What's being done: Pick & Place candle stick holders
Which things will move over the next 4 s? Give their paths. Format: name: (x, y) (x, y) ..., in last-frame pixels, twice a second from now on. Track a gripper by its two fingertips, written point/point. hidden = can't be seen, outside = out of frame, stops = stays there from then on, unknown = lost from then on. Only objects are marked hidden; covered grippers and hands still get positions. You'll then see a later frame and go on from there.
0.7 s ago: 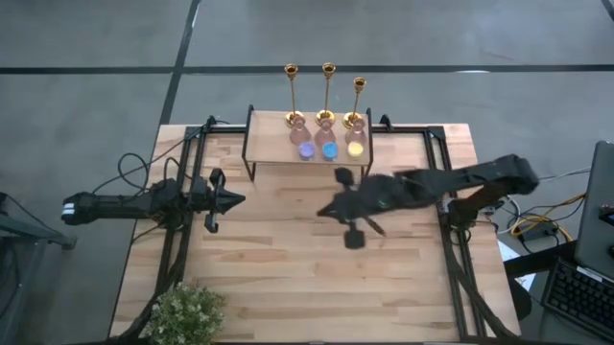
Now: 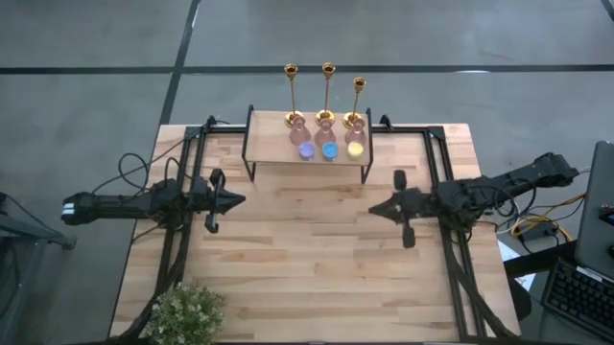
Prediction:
robot's right gripper: (366, 214)/(366, 214) (390, 205)/(390, 205) (395, 210)/(395, 210) (399, 210)/(399, 210) (393, 215)/(393, 215) stops

